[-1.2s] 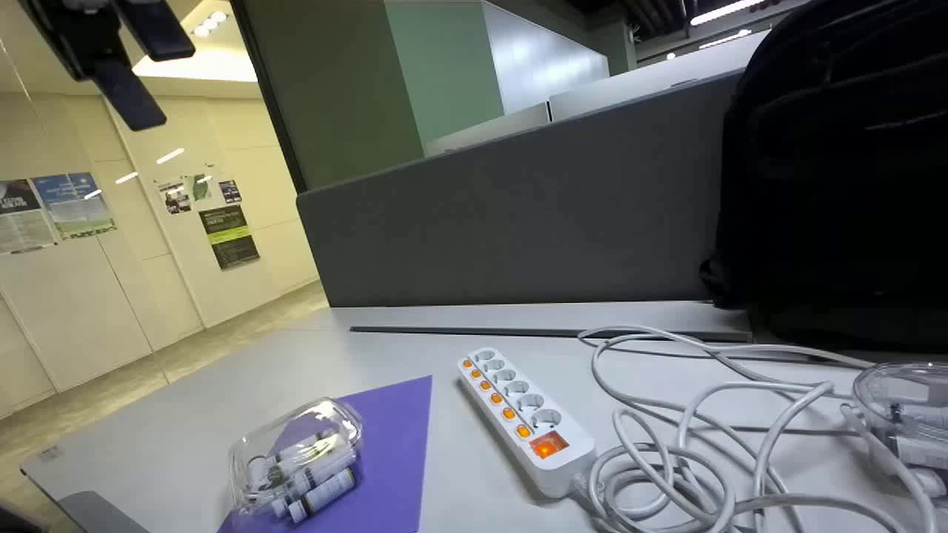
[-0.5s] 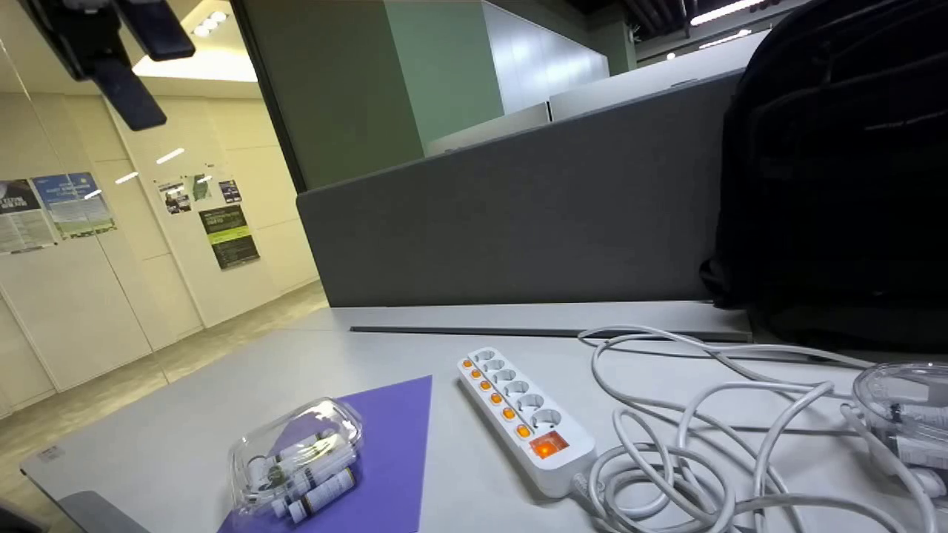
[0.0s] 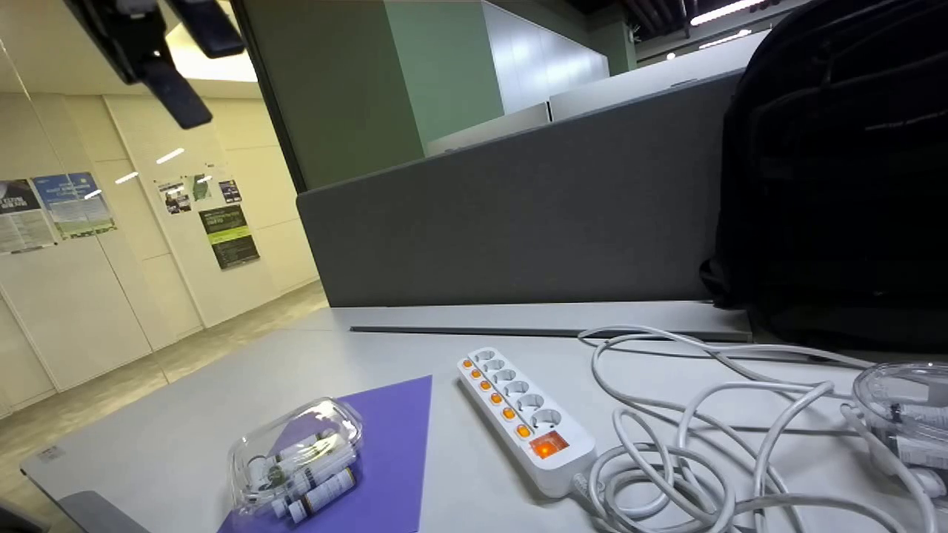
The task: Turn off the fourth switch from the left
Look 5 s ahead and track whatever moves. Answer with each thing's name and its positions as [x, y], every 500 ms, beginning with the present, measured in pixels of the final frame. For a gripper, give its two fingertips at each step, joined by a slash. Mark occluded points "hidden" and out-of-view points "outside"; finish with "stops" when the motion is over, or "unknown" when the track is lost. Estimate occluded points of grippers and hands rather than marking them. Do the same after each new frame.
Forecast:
gripper: [228, 51]/[198, 118] [384, 133]/[338, 170] [416, 211]/[381, 223] [430, 242]/[420, 243] [430, 258]/[429, 258] [449, 271]/[448, 271] [489, 325]/[488, 325] [500, 354]/[500, 354] [495, 372]/[494, 371] [497, 382]/[497, 382] [497, 391]/[497, 391]

